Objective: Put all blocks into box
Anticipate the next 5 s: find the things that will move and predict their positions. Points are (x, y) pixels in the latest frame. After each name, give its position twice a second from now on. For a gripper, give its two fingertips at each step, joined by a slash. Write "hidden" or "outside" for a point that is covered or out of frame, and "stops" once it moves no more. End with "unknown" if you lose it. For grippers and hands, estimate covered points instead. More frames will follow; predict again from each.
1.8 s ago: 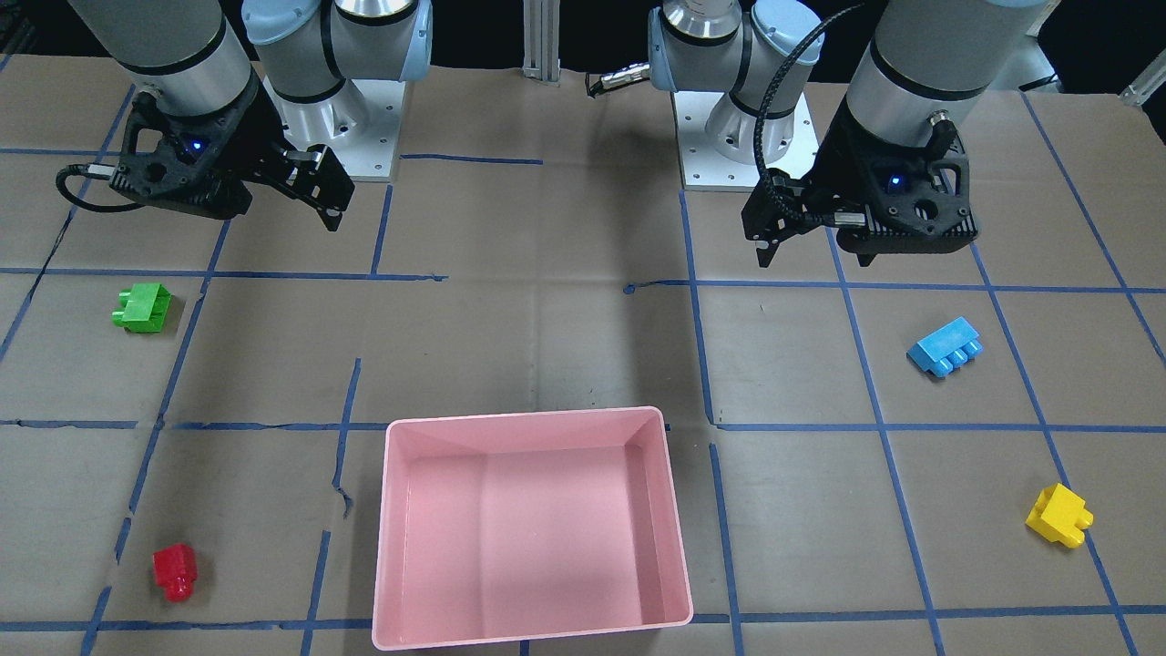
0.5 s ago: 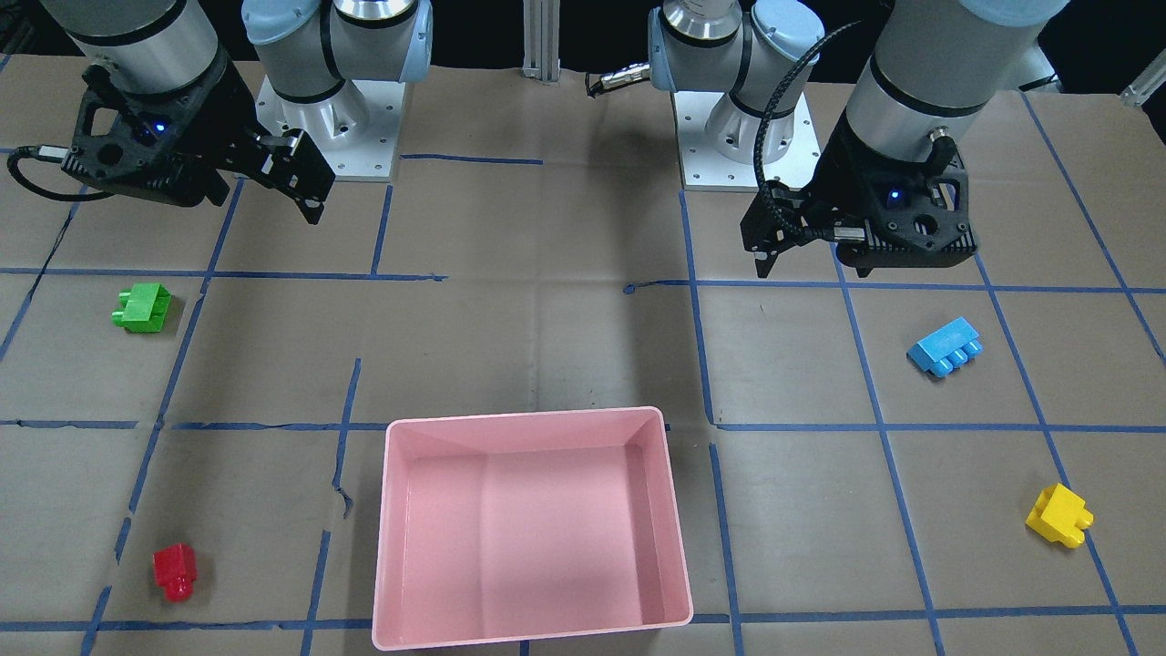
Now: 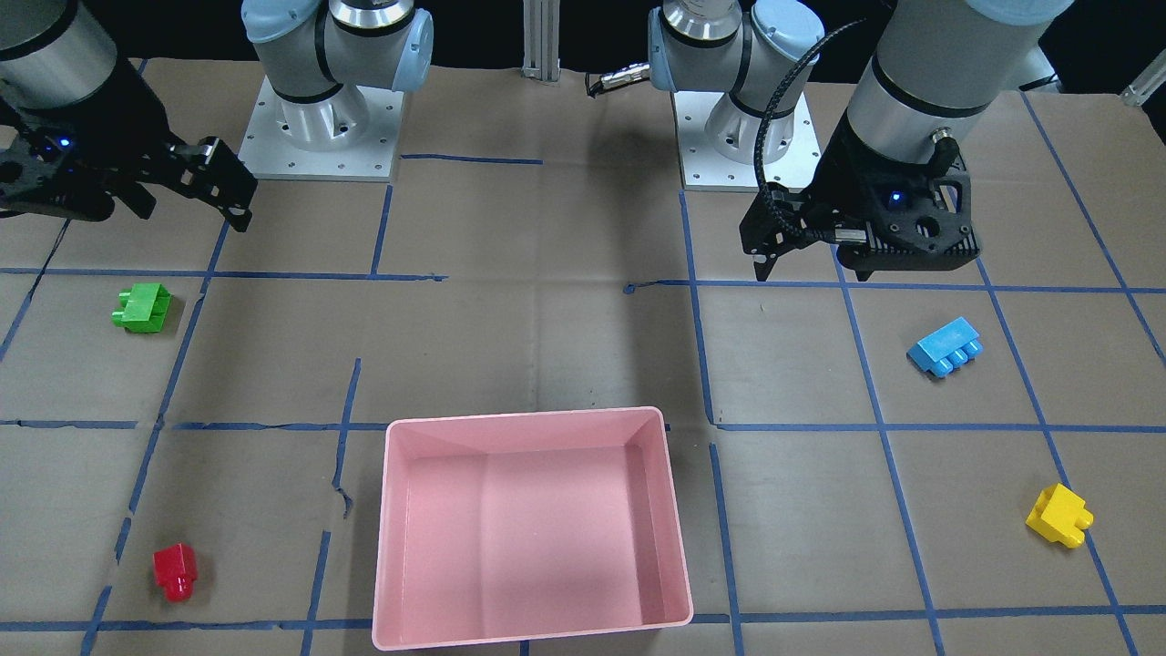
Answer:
robot's left gripper: (852, 275)/(761, 275) (857, 278)/(766, 277) (930, 300)/(843, 299) (1012, 315)/(934, 319) (1043, 362)/(967, 357) (1050, 360)/(980, 351) (999, 356)/(940, 333) (978, 349)/(933, 307) (966, 360)/(925, 315) (963, 368)/(923, 322) (955, 365)/(927, 333)
robot's right gripper: (246, 226)/(158, 213) (122, 229)/(38, 216) (19, 194)/outside (35, 205)/outside (97, 253)/(27, 245) (145, 299)/(77, 297) (168, 312)/(102, 316) (163, 305)/(98, 309) (171, 299)/(108, 303) (175, 304)/(113, 308) (168, 311)/(109, 312)

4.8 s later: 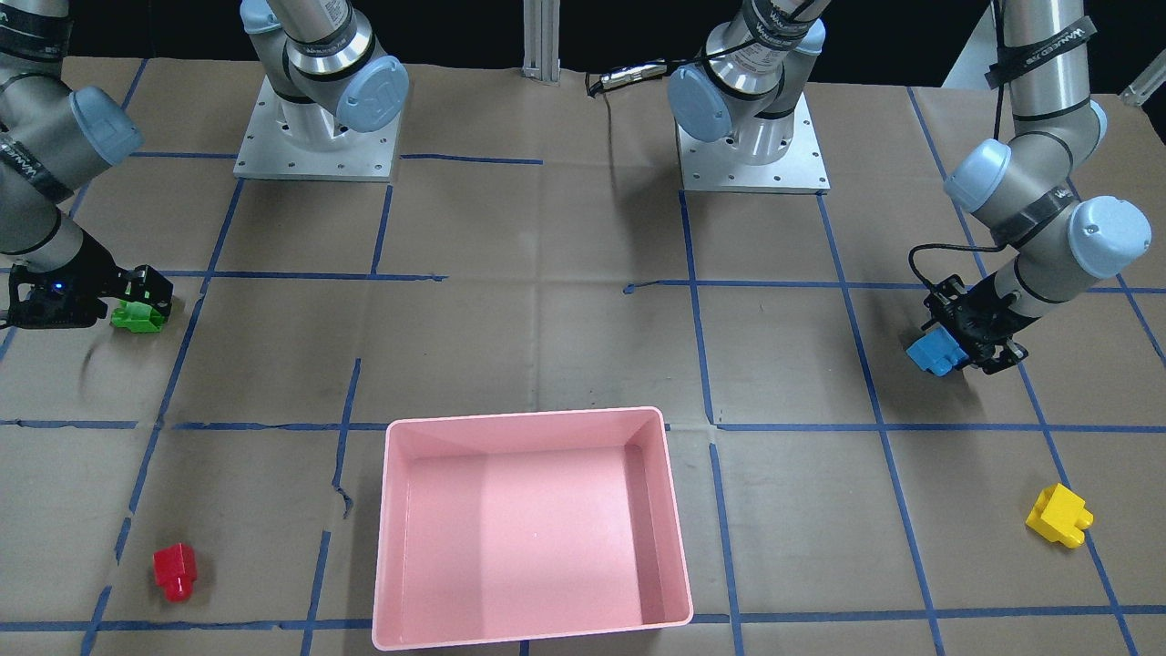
green block: (140, 312) (140, 312) (140, 312) (117, 313) (93, 313) (50, 302) (46, 299) (95, 322) (247, 396) (399, 469) (479, 518)
blue block: (946, 346) (961, 362) (977, 377) (841, 441) (705, 505) (652, 522) (630, 531) (616, 538) stops
robot's left gripper: (957, 367)/(924, 329) (963, 367)/(935, 336) (990, 399)/(956, 362) (898, 458)/(862, 413) (745, 516)/(708, 471) (675, 533)/(638, 491) (661, 530)/(622, 483) (707, 529)/(648, 466) (936, 504)/(855, 451) (1083, 488)/(999, 455) (1121, 524)/(1044, 494)
robot's right gripper: (168, 311)/(109, 312) (175, 309)/(116, 309) (172, 309)/(118, 307) (162, 310)/(121, 309) (124, 310)/(81, 309) (63, 292)/(13, 289) (61, 278)/(3, 272) (102, 309)/(44, 303) (235, 397)/(177, 389) (431, 467)/(376, 458) (522, 497)/(462, 489)

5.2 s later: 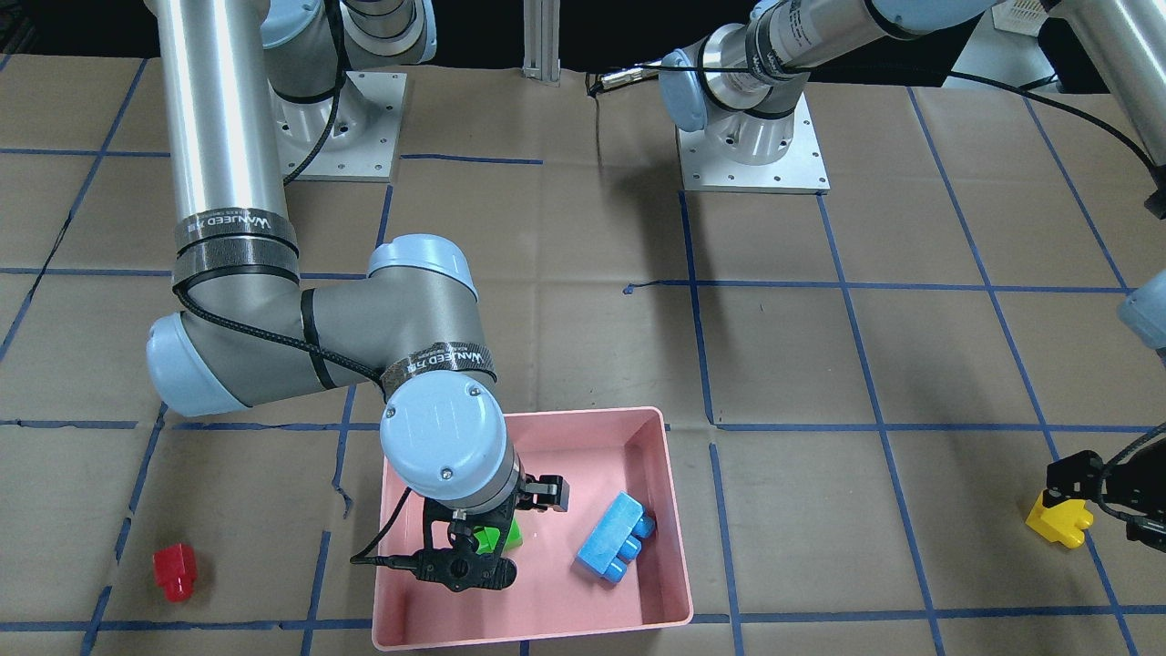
yellow block: (1058, 516) (1058, 516) (1058, 516) (1060, 512) (1064, 500) (986, 494) (812, 502) (638, 510) (570, 514) (557, 517) (543, 519)
red block: (175, 570) (175, 570) (175, 570) (175, 570) (175, 570) (172, 575) (165, 579) (157, 582) (185, 554) (230, 509) (275, 465)
robot's left gripper: (1123, 533)/(1047, 503) (1113, 546)/(1043, 510) (1085, 537)/(1030, 505) (1075, 530)/(1034, 506) (1087, 519)/(1044, 496) (1030, 497)/(982, 474) (841, 488)/(787, 478) (630, 515)/(579, 506) (604, 517)/(539, 504) (640, 485)/(555, 468) (753, 354)/(659, 345)
robot's right gripper: (536, 500)/(464, 491) (504, 523)/(421, 514) (316, 552)/(222, 559) (200, 539)/(105, 574) (193, 545)/(109, 589) (198, 561)/(119, 592) (204, 564)/(138, 585) (182, 573)/(152, 581) (152, 557)/(119, 566) (161, 480)/(125, 485) (302, 460)/(268, 460)

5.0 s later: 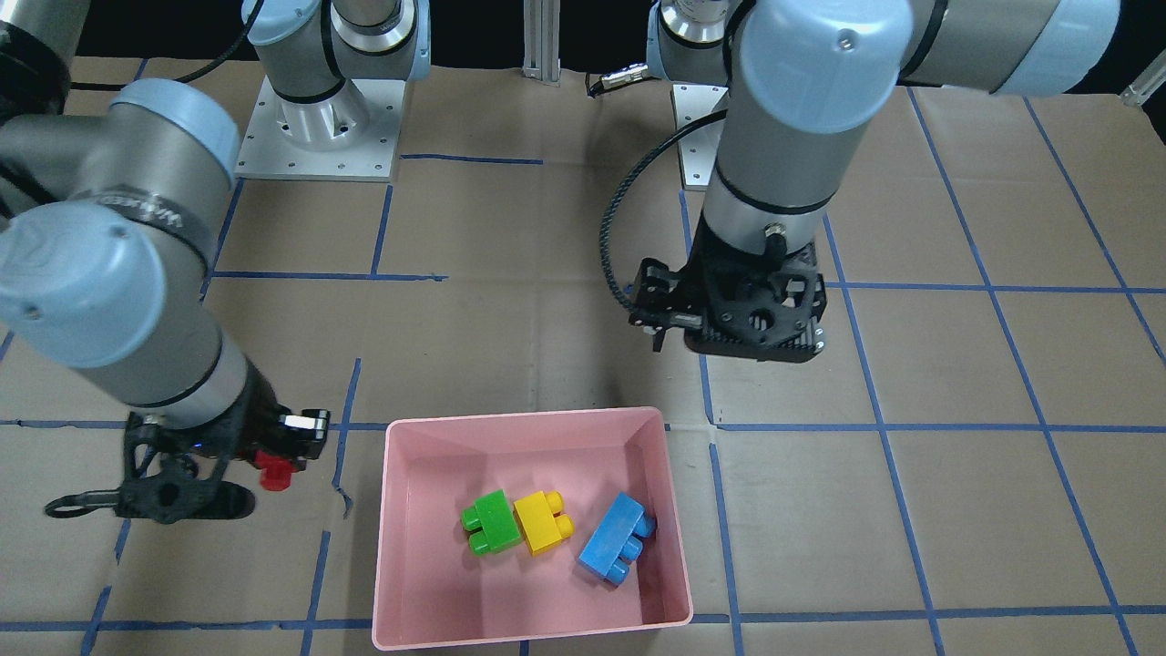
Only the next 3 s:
red block: (275, 465) (450, 472) (484, 526) (517, 580) (528, 598) stops
robot's left gripper: (753, 354)/(659, 345) (811, 260)/(722, 258) (820, 253)/(733, 253) stops
robot's right gripper: (302, 460)/(268, 460) (467, 466)/(438, 461) (523, 495)/(482, 487) (502, 509)/(422, 495) (419, 478)/(332, 467) (350, 376)/(260, 368) (317, 273)/(224, 273)

